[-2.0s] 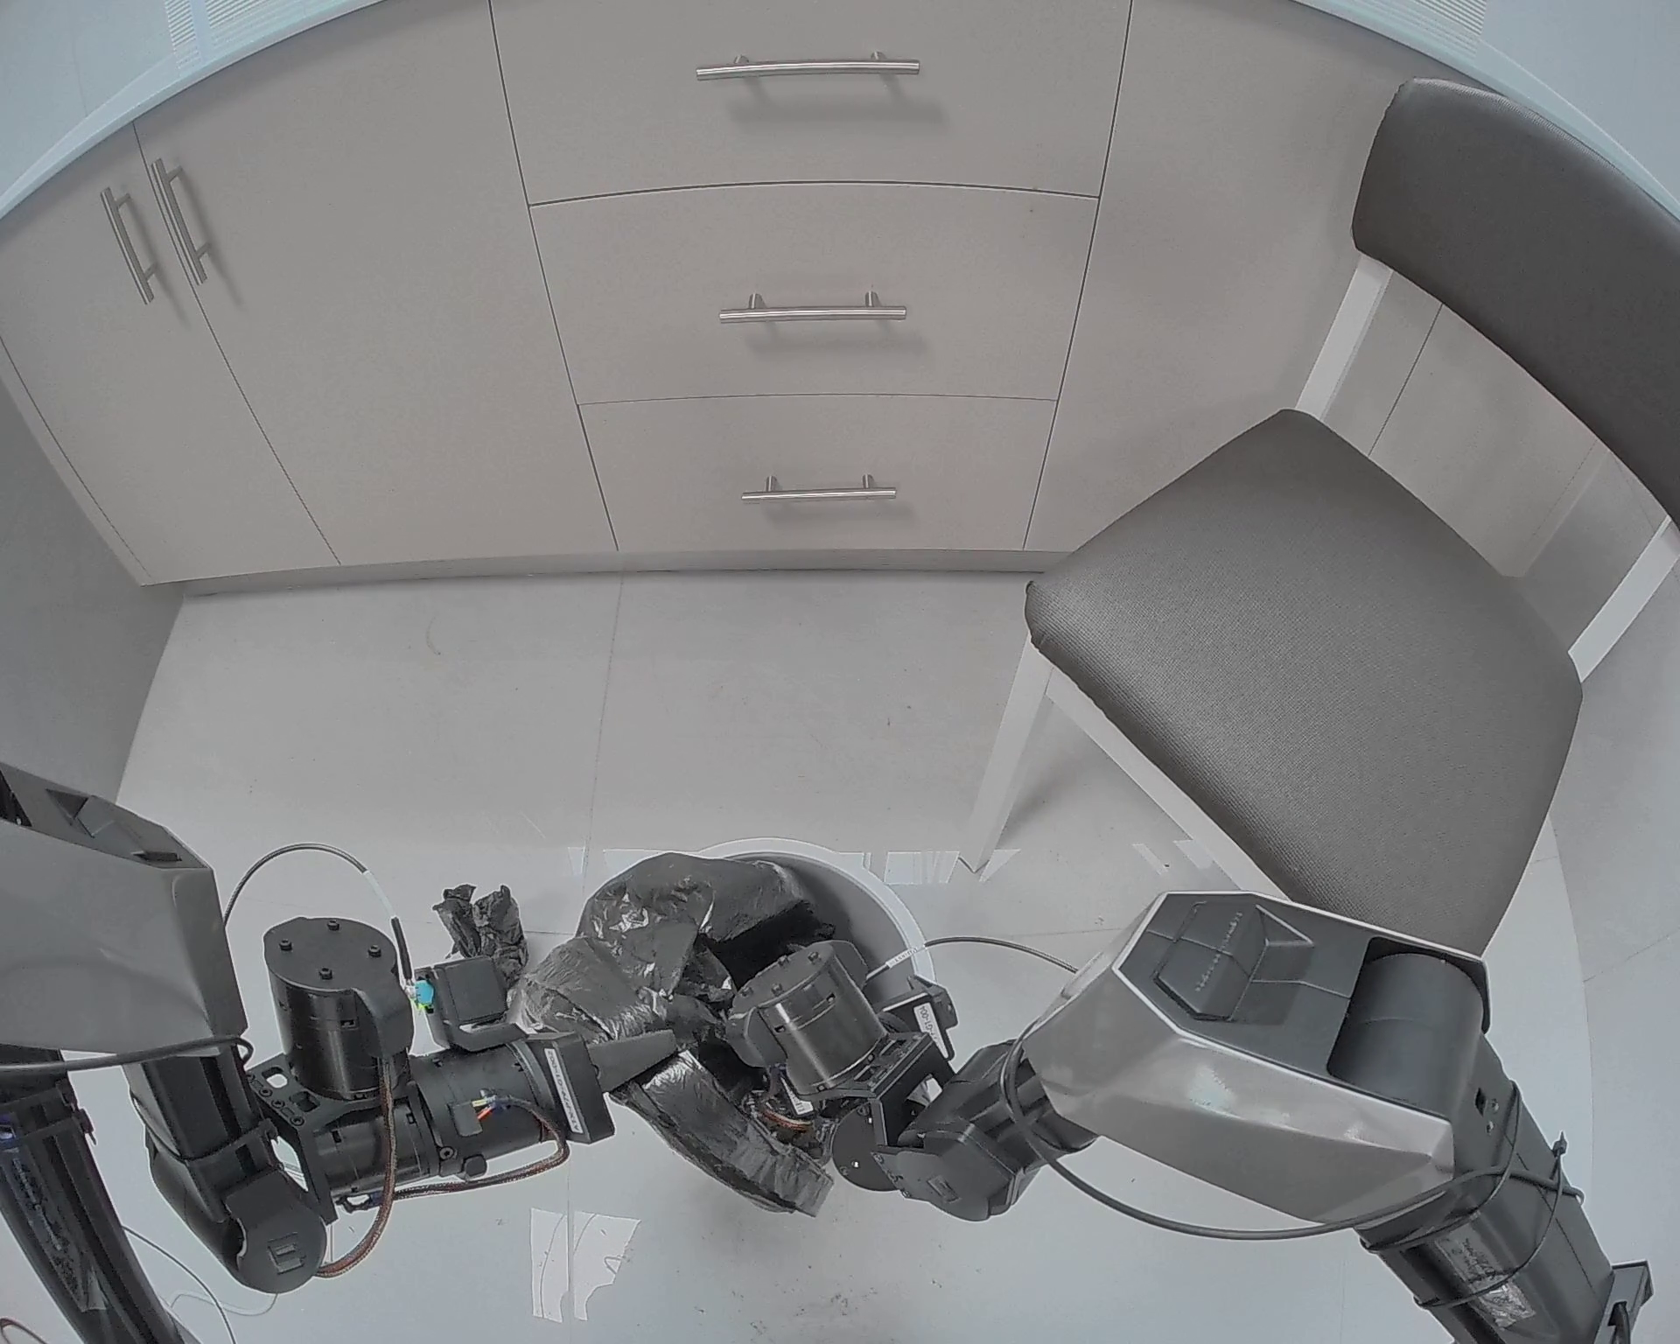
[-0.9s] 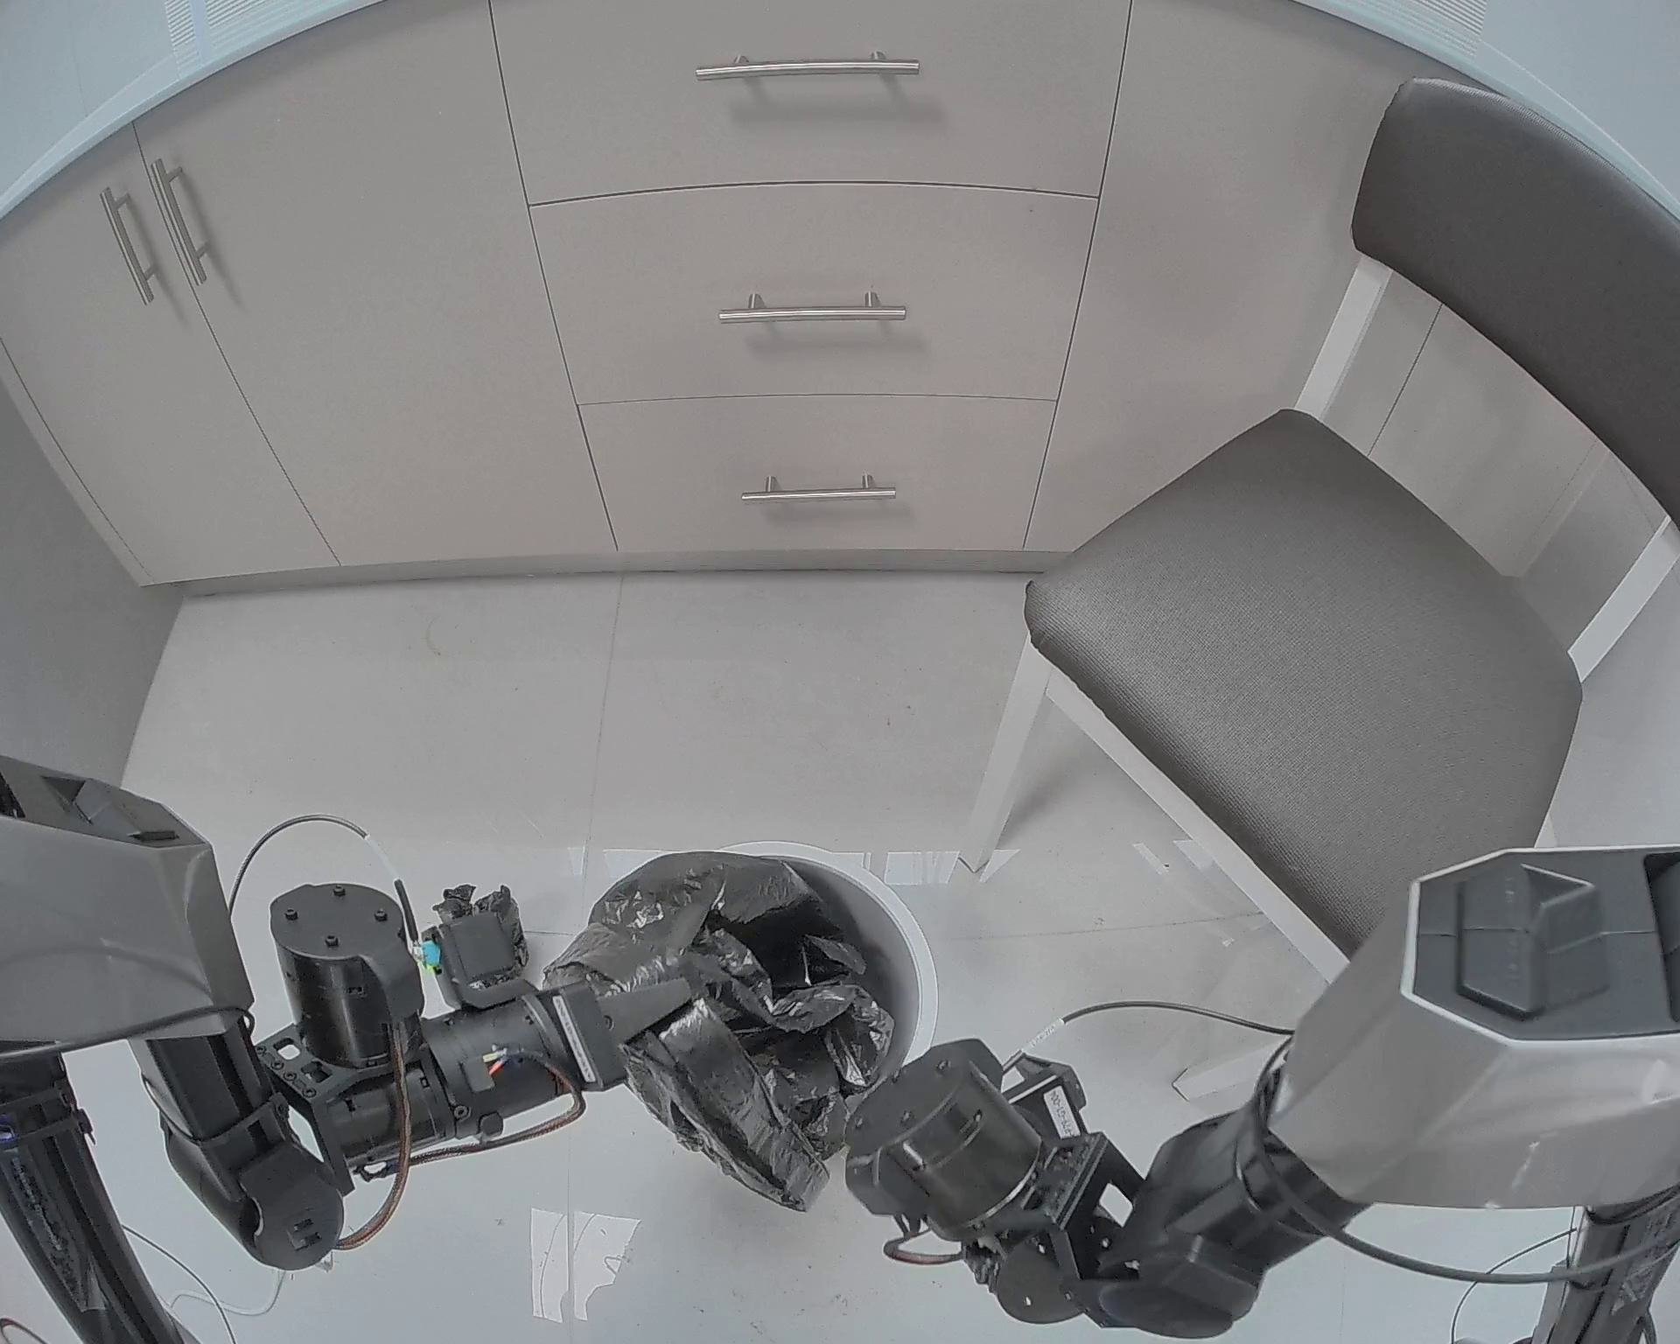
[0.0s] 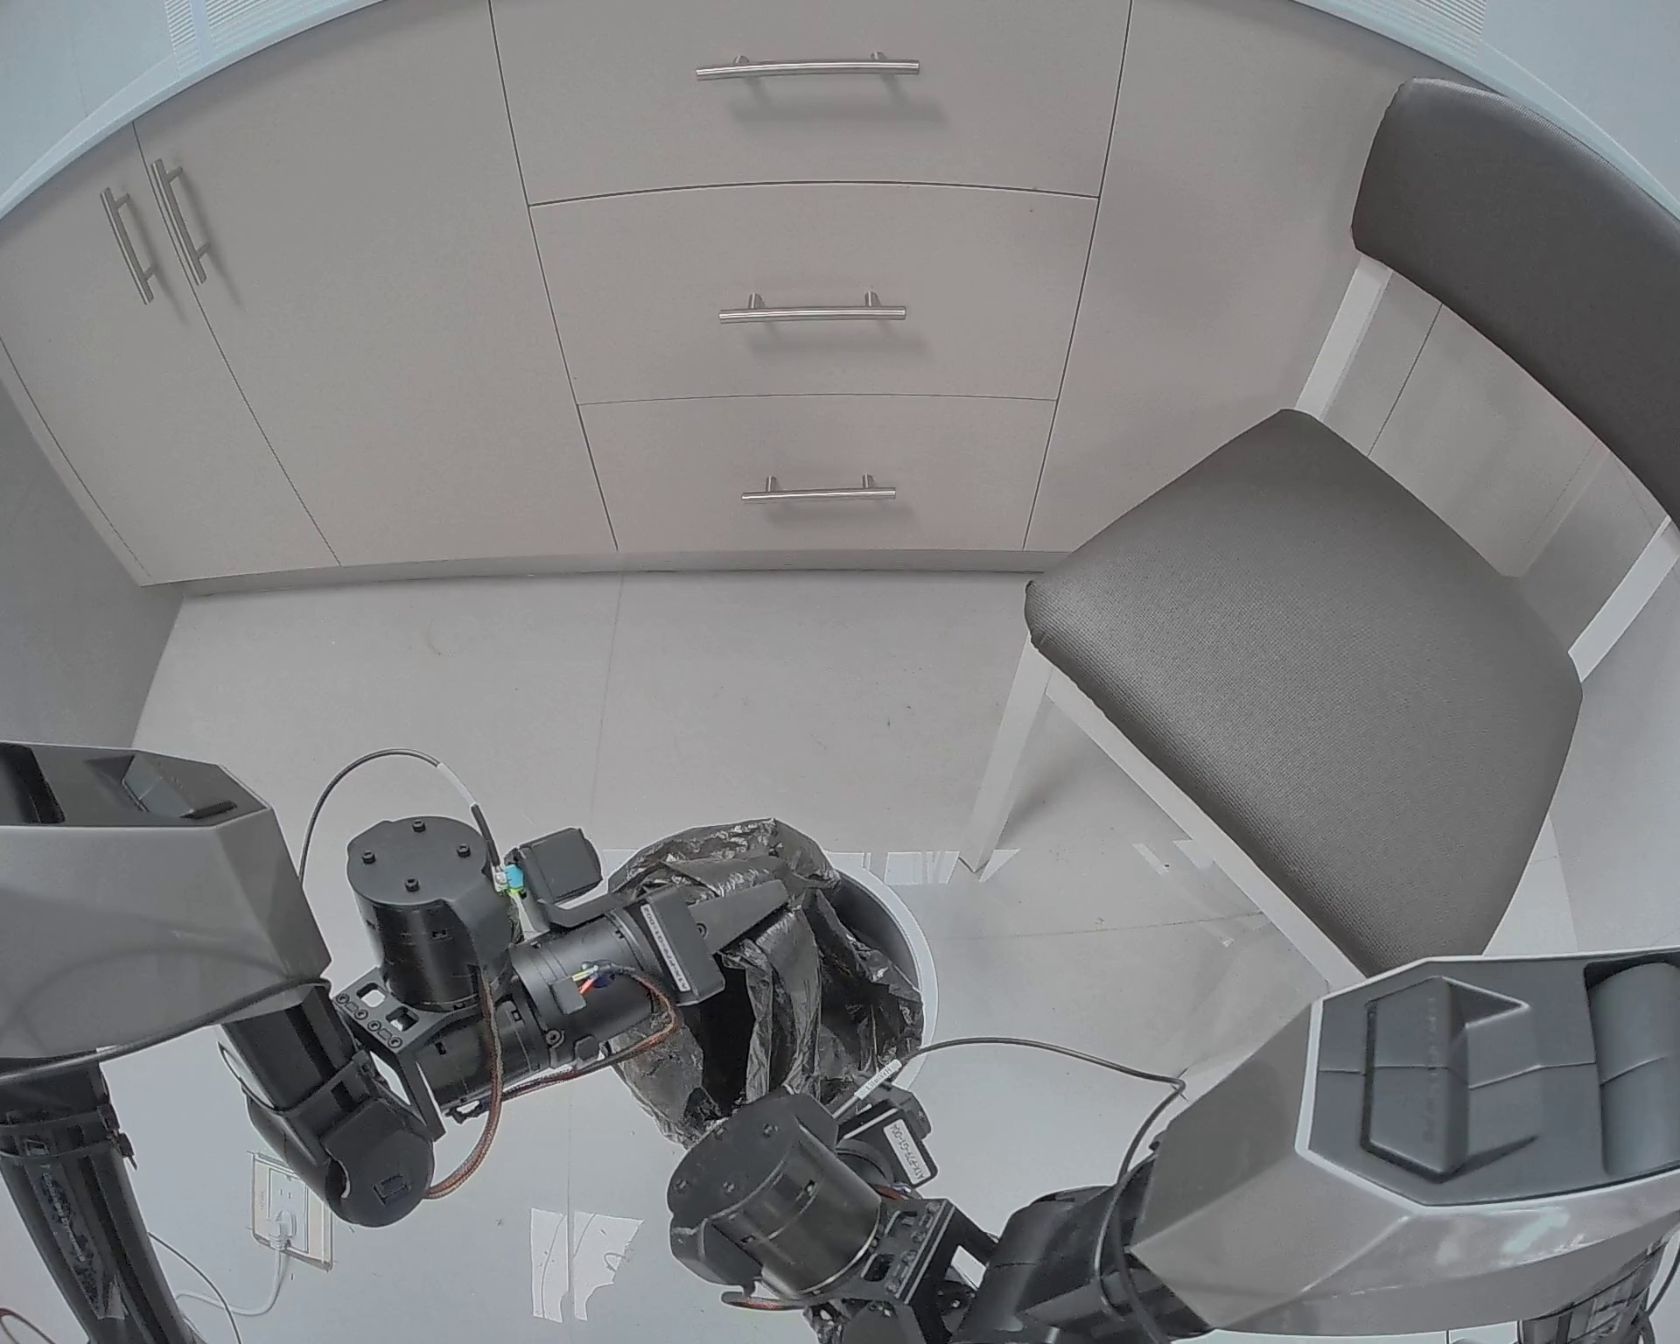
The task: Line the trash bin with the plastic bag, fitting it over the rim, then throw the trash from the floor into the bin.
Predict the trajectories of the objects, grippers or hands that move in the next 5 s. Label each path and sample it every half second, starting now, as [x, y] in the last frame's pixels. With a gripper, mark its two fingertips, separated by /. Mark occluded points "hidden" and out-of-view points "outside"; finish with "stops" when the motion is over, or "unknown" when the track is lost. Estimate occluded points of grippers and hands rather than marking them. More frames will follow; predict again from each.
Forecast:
robot's left gripper: [774, 890]/[779, 888] [798, 855]/[802, 853] [799, 856]/[803, 854] [798, 860]/[802, 858] [779, 852]/[784, 851] [781, 862]/[786, 861] [762, 798]/[767, 798] [770, 788]/[775, 787] [732, 794]/[794, 781] [685, 789]/[792, 773] [686, 811]/[790, 796]
robot's right gripper: [701, 1144]/[847, 1070] [751, 1024]/[892, 974] [780, 1050]/[918, 997] [846, 1027]/[864, 1021] [875, 1023]/[882, 1021] [921, 959]/[927, 957] [940, 904]/[946, 902] [950, 886]/[956, 884] [952, 863]/[958, 862] stops

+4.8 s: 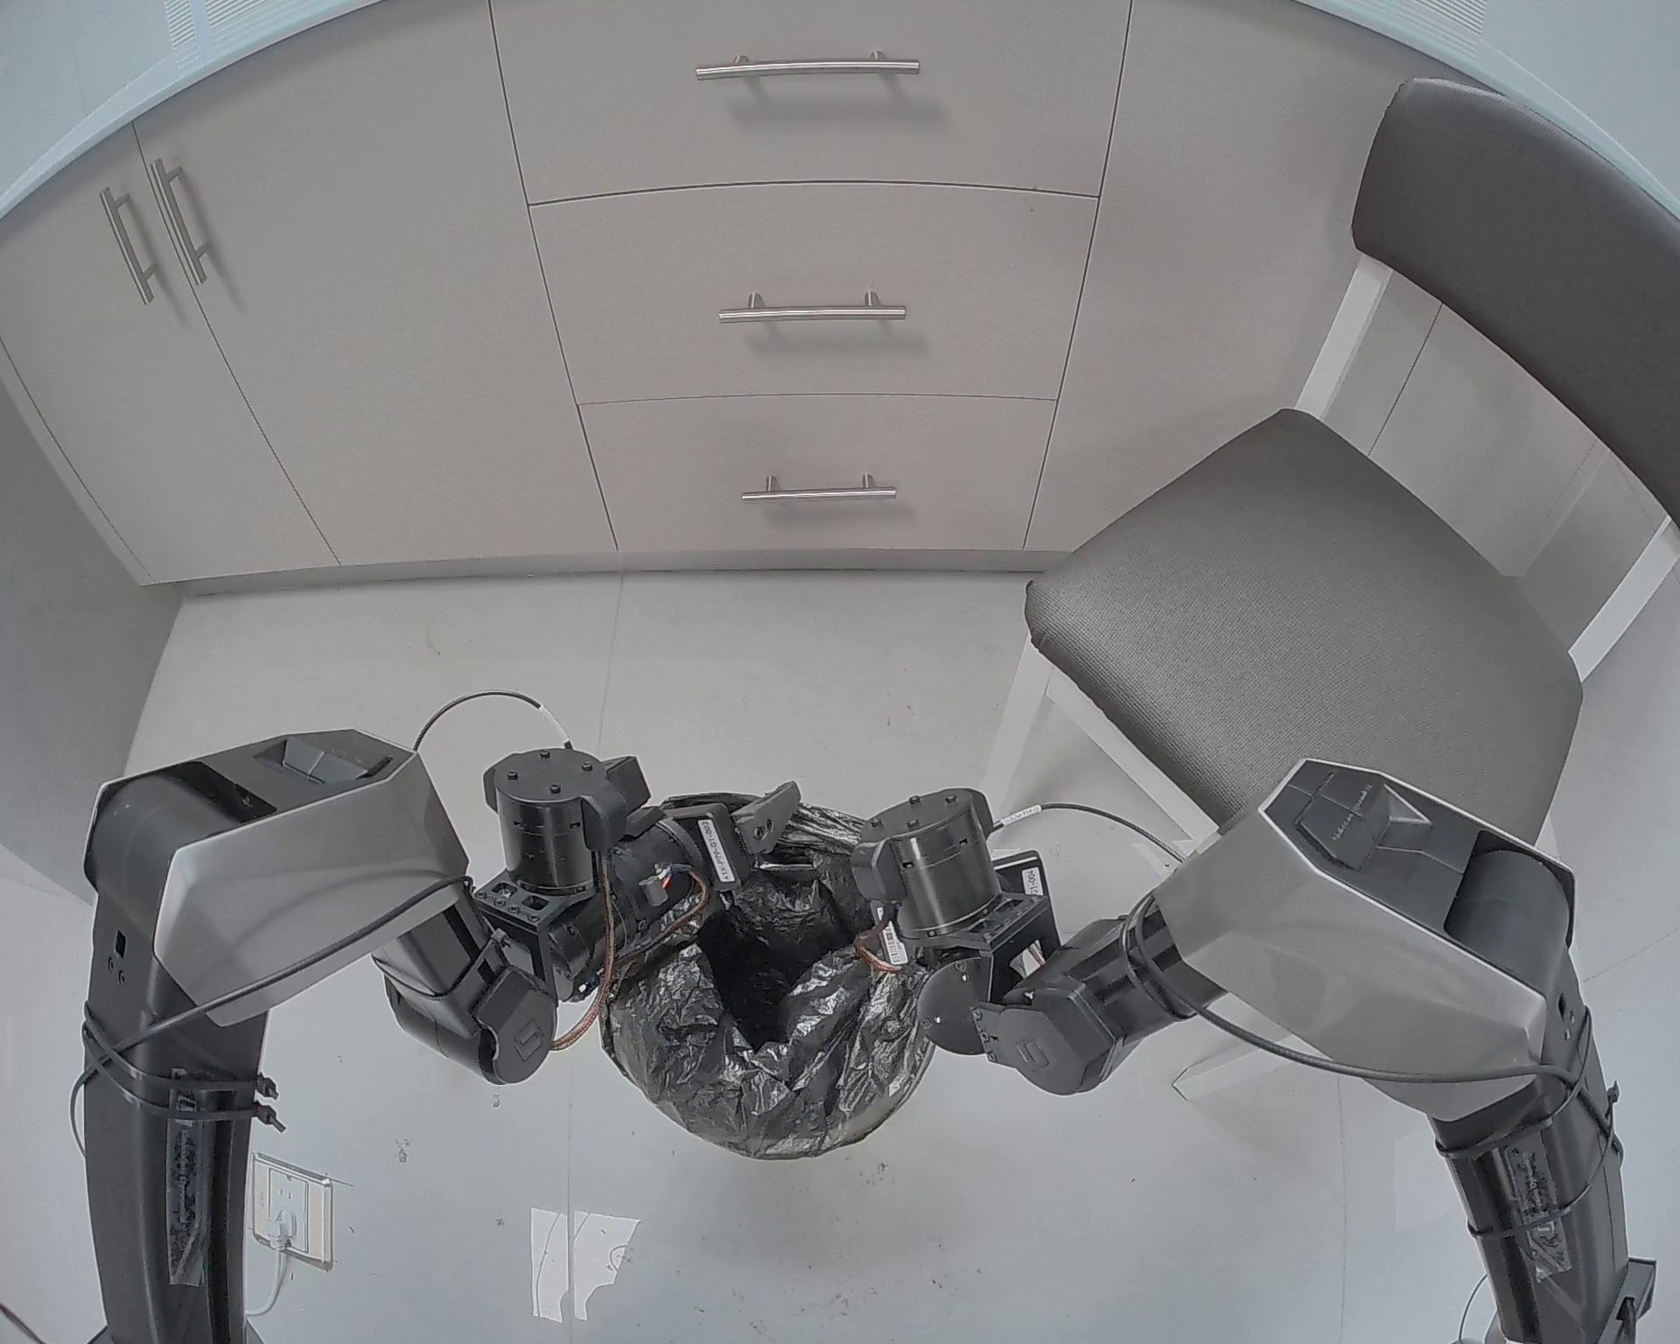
robot's left gripper: [685, 803]/[791, 787] [678, 827]/[781, 809] [679, 837]/[782, 820] [676, 836]/[780, 819] [676, 835]/[780, 818] [676, 835]/[779, 817] [675, 834]/[779, 816] [676, 834]/[780, 816] [673, 835]/[778, 817] [673, 837]/[778, 818] [673, 851]/[781, 841]
robot's right gripper: [953, 852]/[959, 851] [962, 845]/[968, 844] [971, 847]/[978, 846] [899, 846]/[1025, 822] [848, 830]/[981, 801] [879, 835]/[1004, 811] [918, 837]/[1036, 817] [935, 851]/[1050, 831] [948, 862]/[1060, 843] [919, 869]/[1037, 832] [916, 866]/[1041, 813]

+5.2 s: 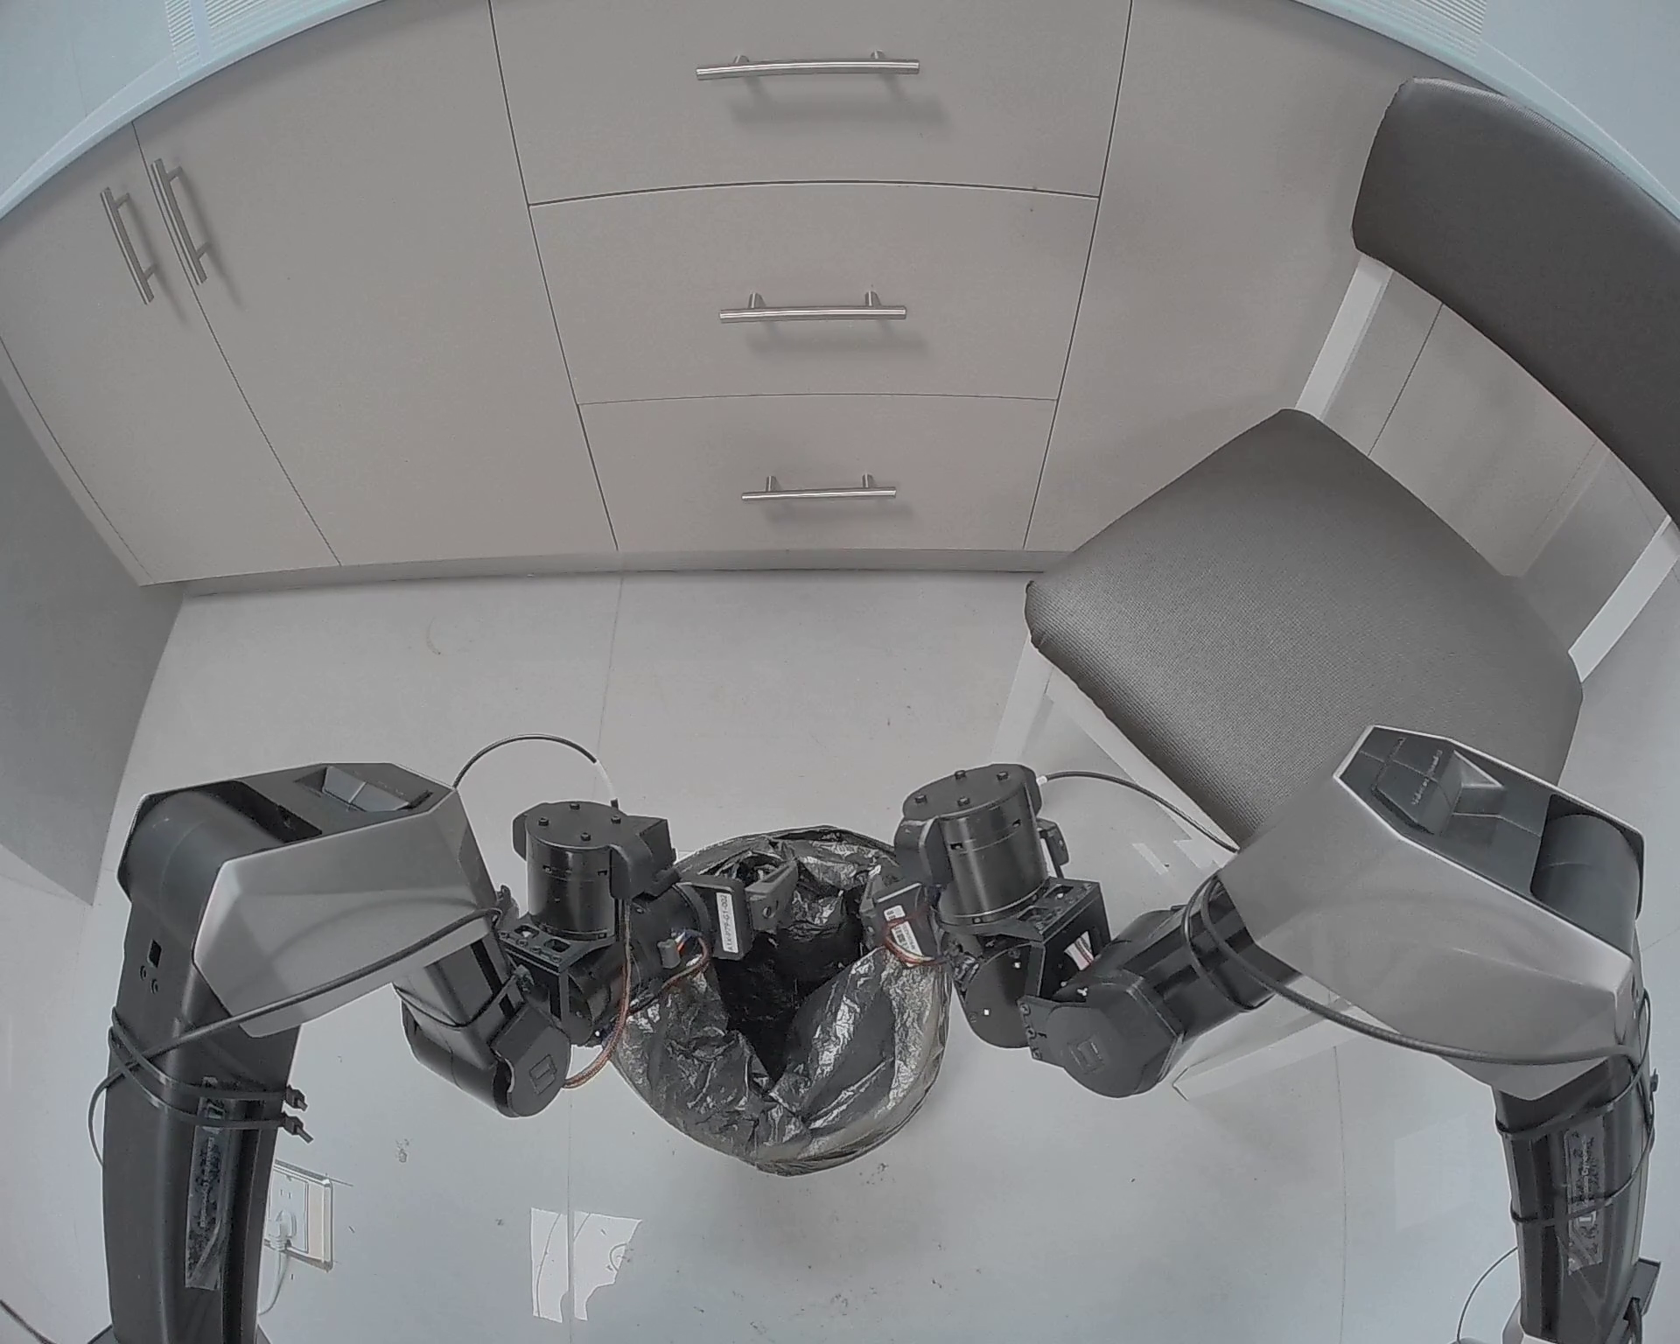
robot's left gripper: [675, 854]/[789, 866] [644, 859]/[757, 892] [638, 872]/[749, 904] [619, 873]/[731, 900] [619, 869]/[731, 896] [628, 873]/[741, 902] [613, 880]/[725, 913] [617, 878]/[729, 912] [638, 926]/[758, 975] [634, 974]/[750, 1025] [641, 989]/[756, 1047]
robot's right gripper: [881, 865]/[1009, 808] [843, 884]/[970, 830] [837, 915]/[957, 865] [874, 966]/[992, 919] [880, 977]/[1000, 927] [803, 1026]/[928, 965] [824, 1056]/[949, 1001] [853, 1072]/[978, 1016] [848, 1058]/[976, 1005] stops

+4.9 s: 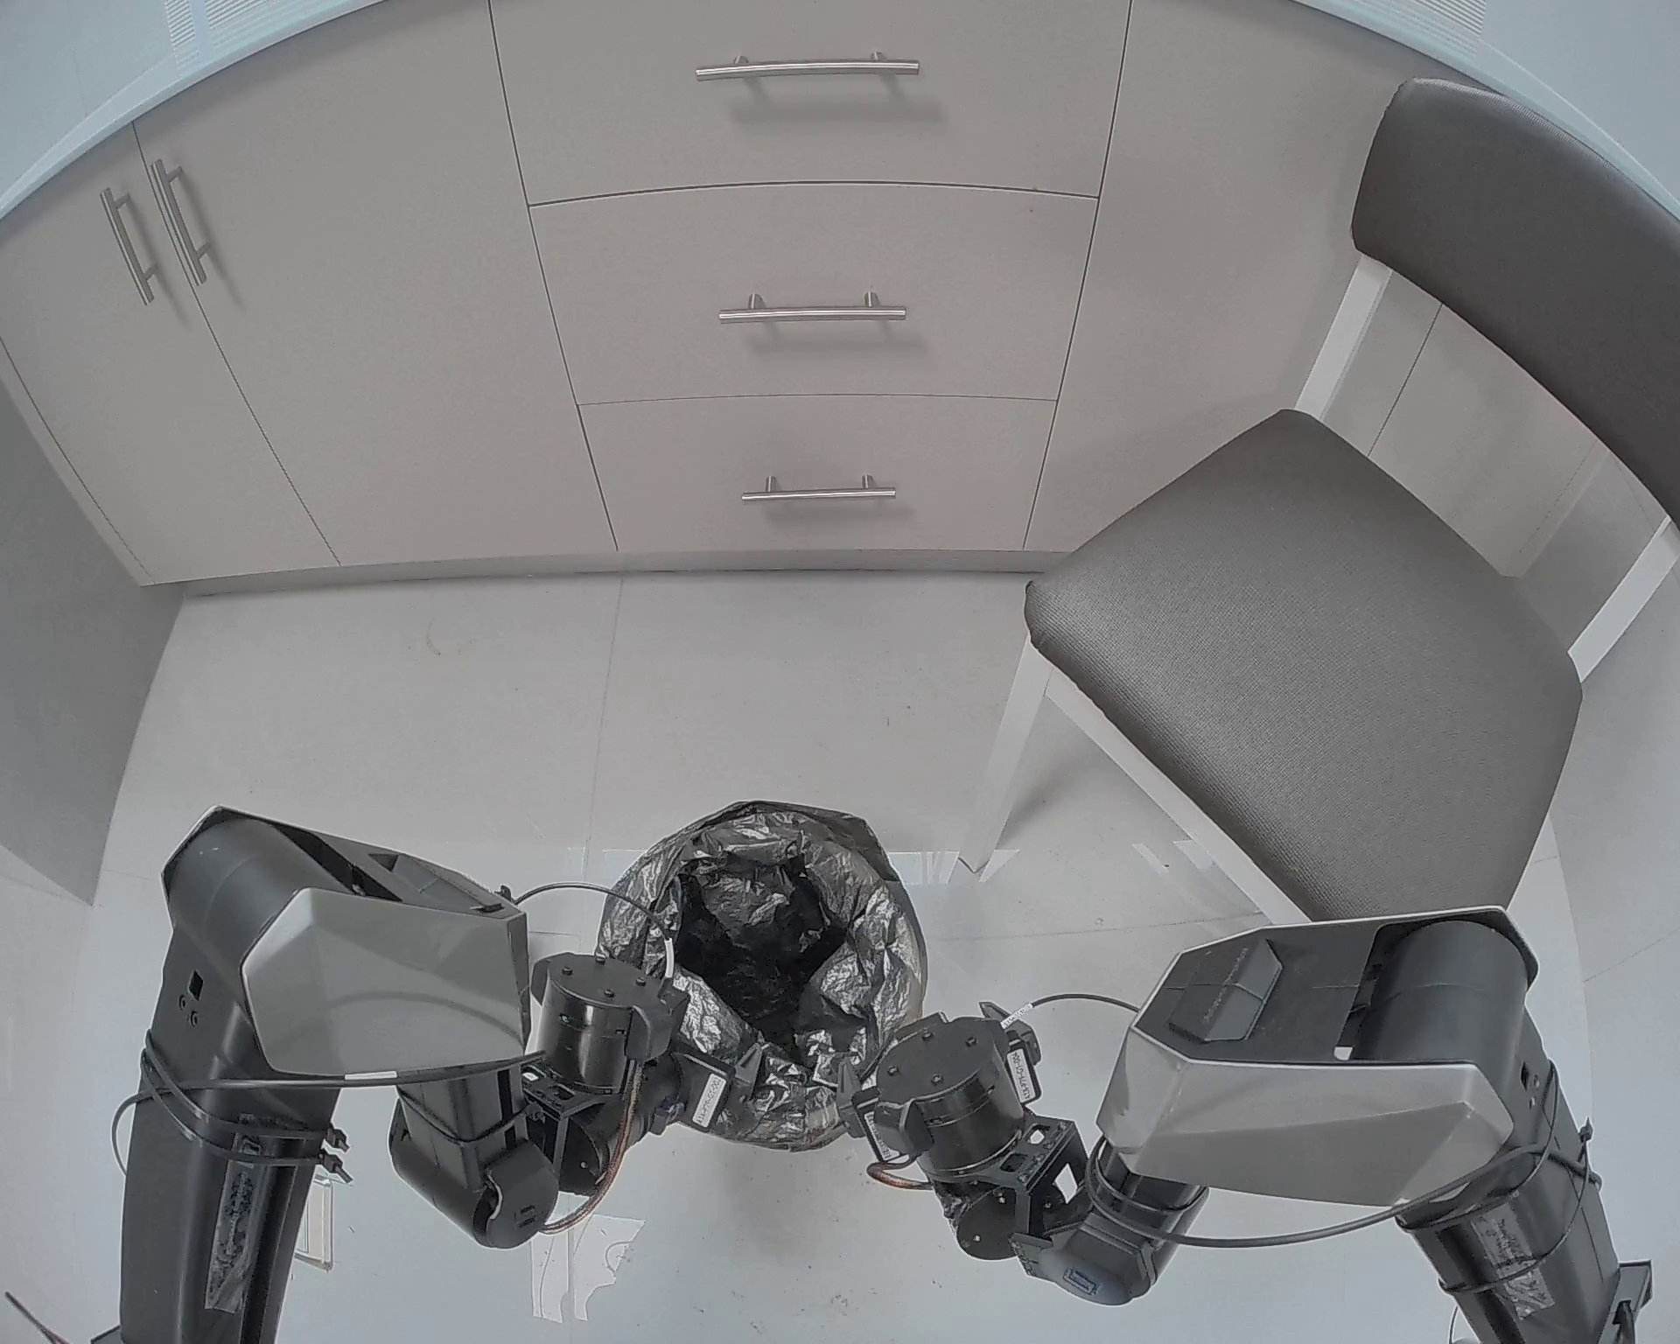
robot's left gripper: [636, 991]/[752, 1047] [653, 977]/[761, 1041] [663, 944]/[785, 989] [623, 861]/[761, 880] [464, 895]/[597, 907] [388, 873]/[501, 873] [402, 738]/[505, 730] [413, 707]/[507, 703] [442, 1004]/[530, 1012] [436, 1056]/[523, 1064] [424, 960]/[508, 983]
robot's right gripper: [850, 1050]/[979, 999] [853, 1045]/[981, 996] [852, 1036]/[982, 987] [840, 971]/[981, 926] [837, 797]/[1009, 771] [807, 798]/[986, 771] [817, 806]/[992, 779] [820, 830]/[989, 799] [818, 868]/[981, 831] [813, 887]/[974, 843] [810, 902]/[968, 856]

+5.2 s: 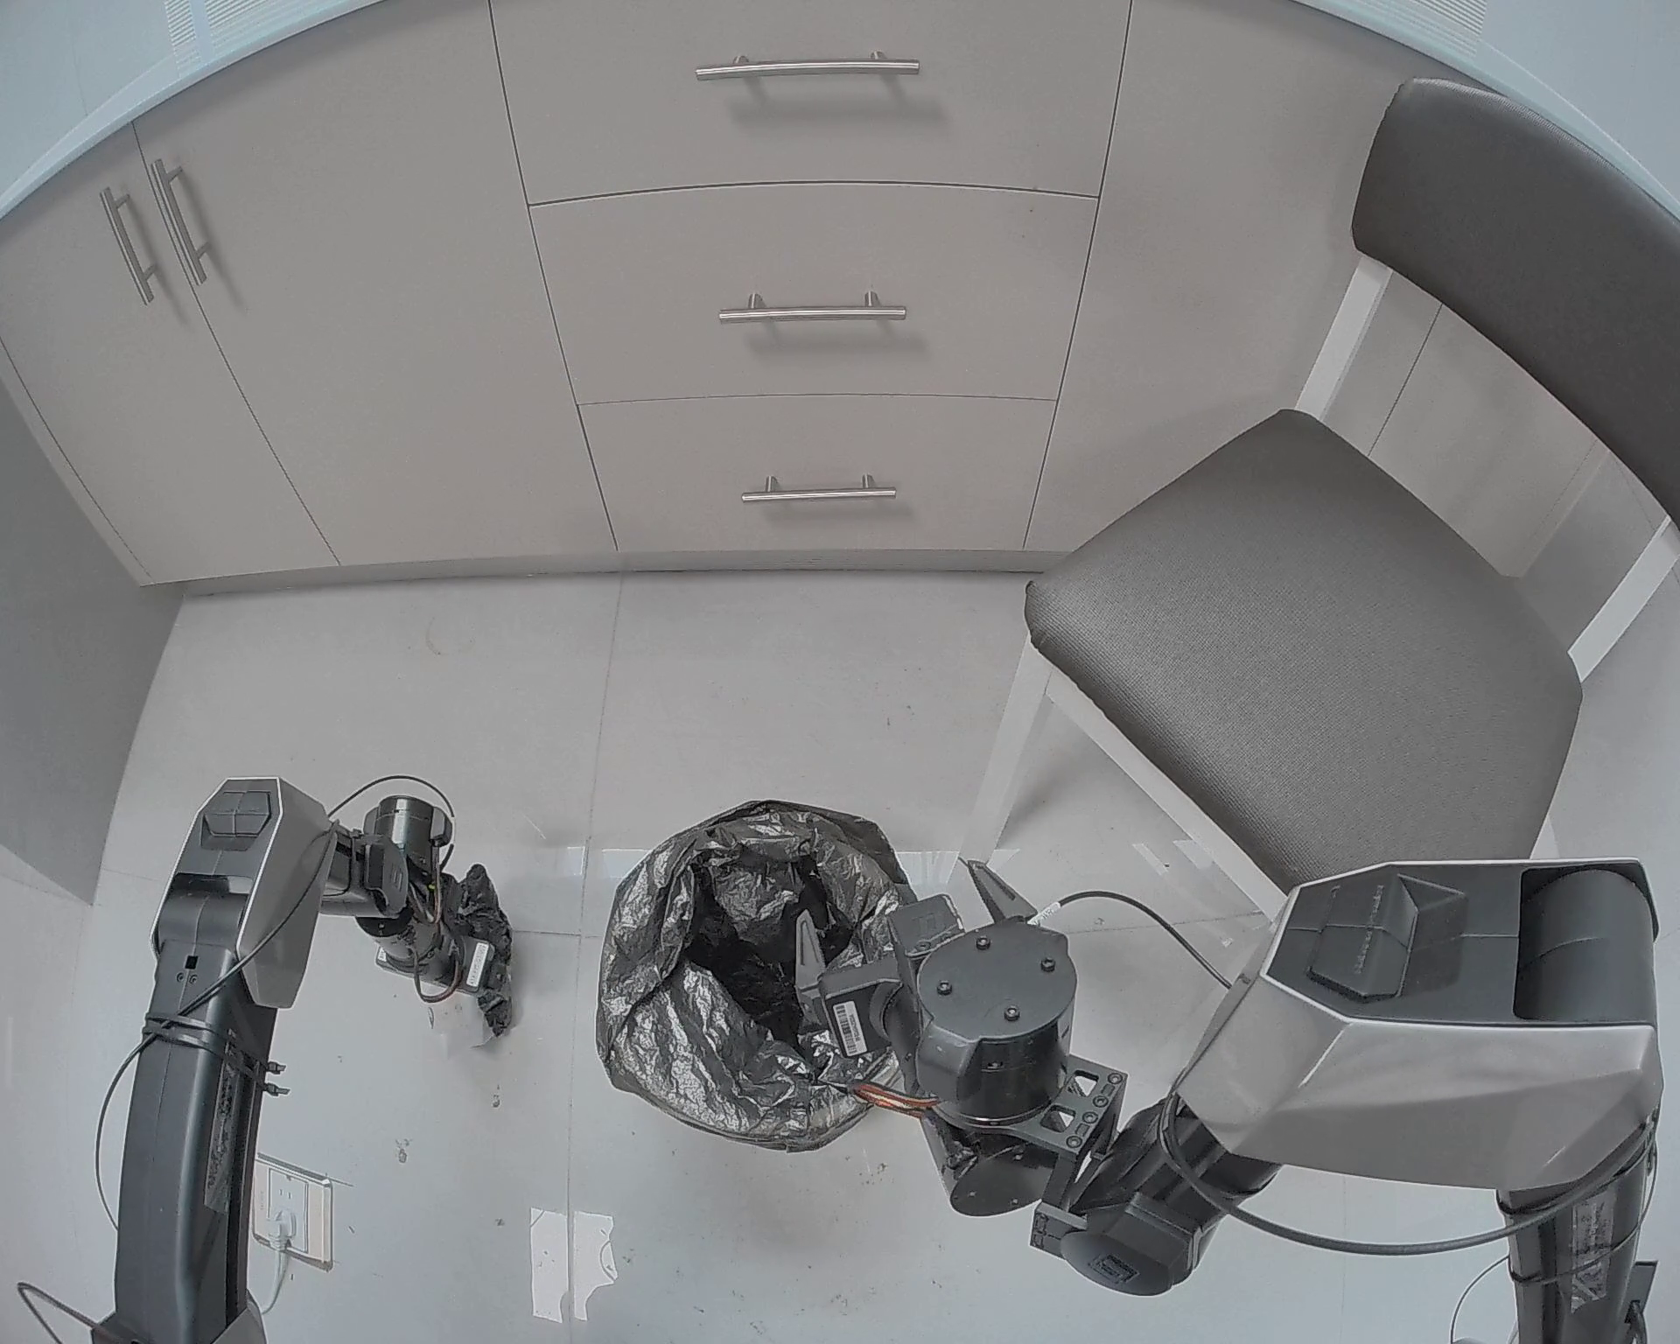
crumpled black and white trash: [470, 955] [468, 958] [465, 962] [454, 919] [462, 840] [522, 830] [585, 837] [701, 877] [751, 895] [764, 911] [767, 942]
robot's left gripper: [419, 967]/[502, 989] [412, 987]/[493, 1009] [450, 1014]/[459, 1016] [449, 990]/[455, 991] [461, 904]/[468, 903] [528, 912]/[536, 909] [594, 933]/[604, 929] [706, 972]/[717, 967] [756, 982]/[766, 978] [768, 992]/[778, 988] [772, 1005]/[781, 1001]

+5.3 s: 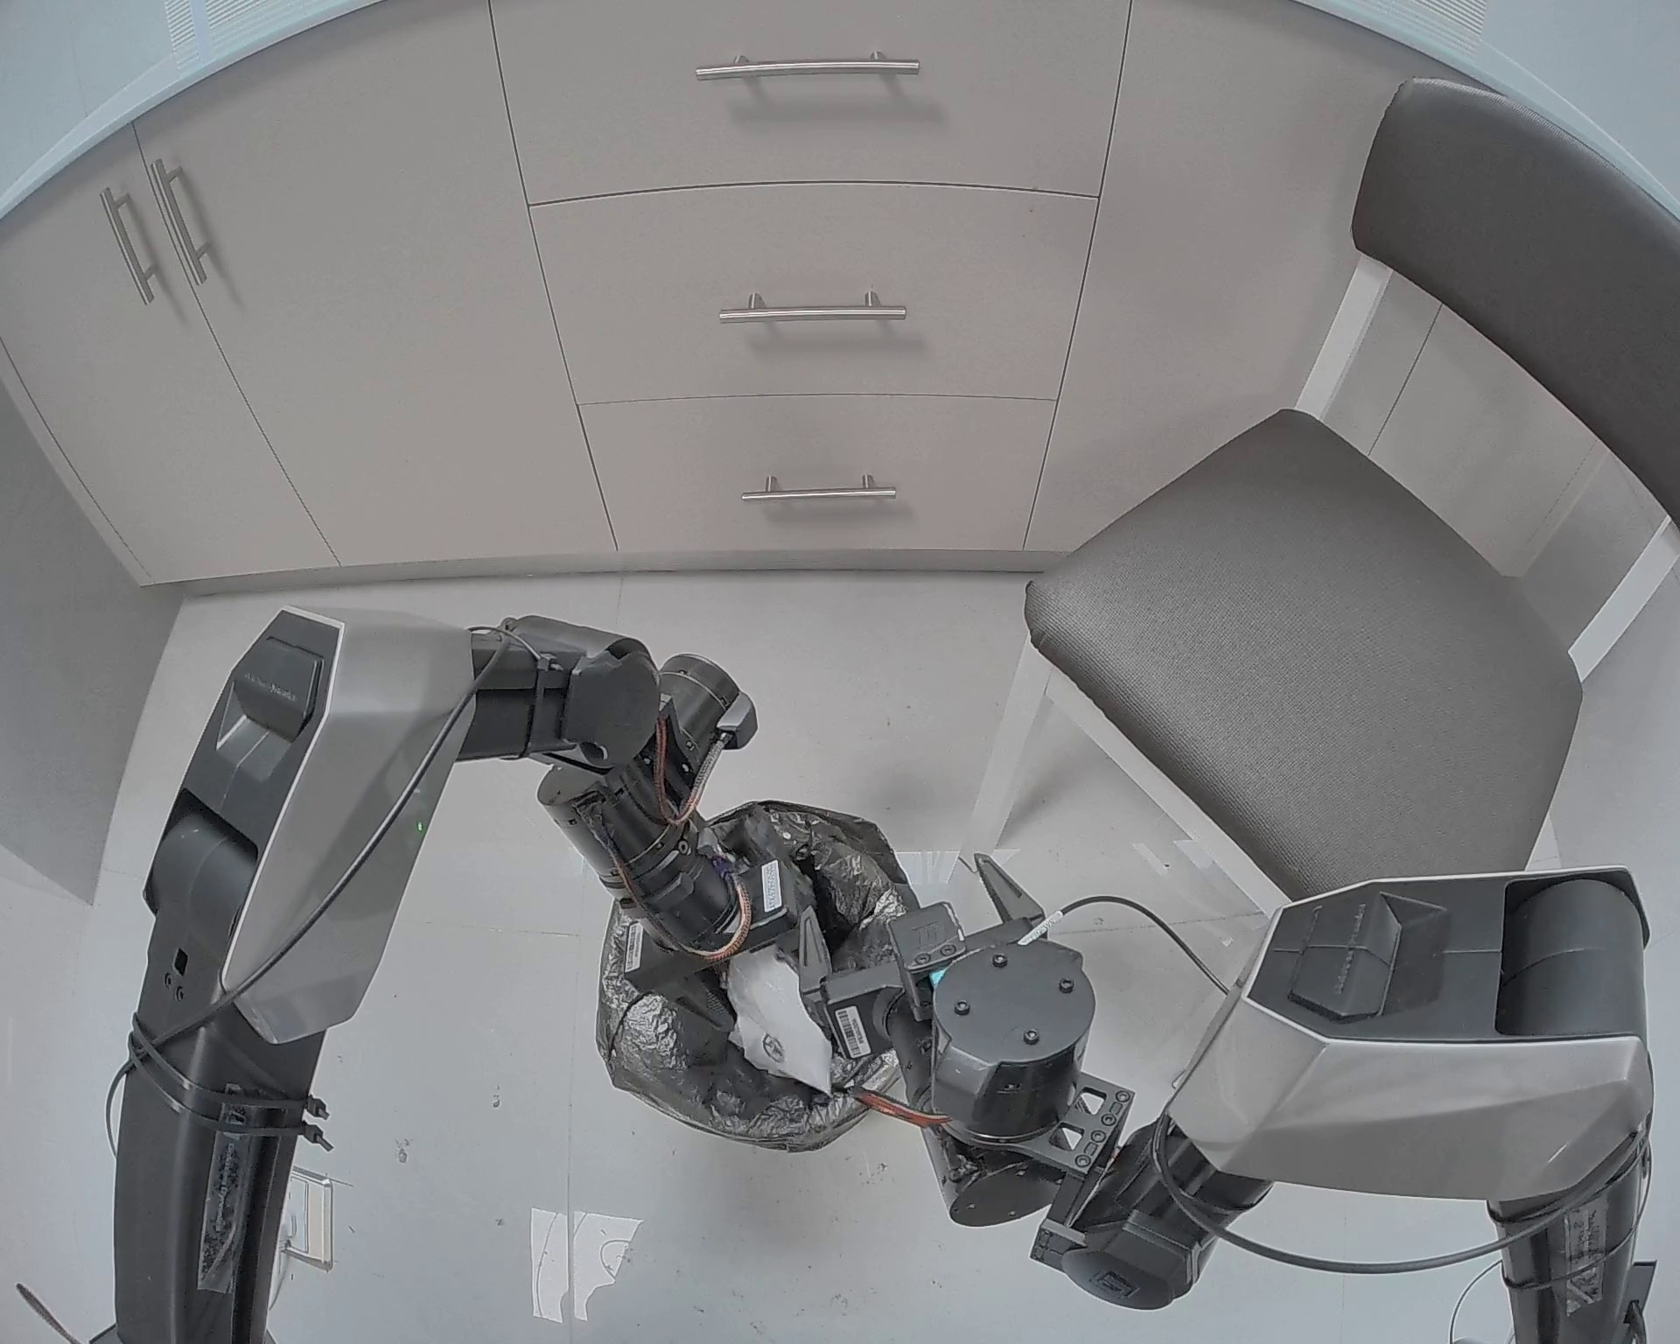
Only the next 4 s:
crumpled black and white trash: [769, 961] [768, 976] [765, 980] [763, 984] [762, 988] stops
robot's left gripper: [735, 1020]/[823, 985] [717, 1023]/[843, 975] [732, 1003]/[850, 960] [794, 978]/[799, 976] [790, 955]/[794, 954] [779, 992]/[783, 992] [774, 1021]/[779, 1021] [766, 1015]/[770, 1015] [768, 933]/[773, 933]
robot's right gripper: [815, 901]/[975, 852] [813, 897]/[974, 848] [816, 899]/[976, 850] [839, 871]/[997, 821] [852, 855]/[1011, 807] [854, 852]/[1013, 805] [854, 856]/[1012, 808] [851, 863]/[1009, 815] [865, 847]/[1023, 801]

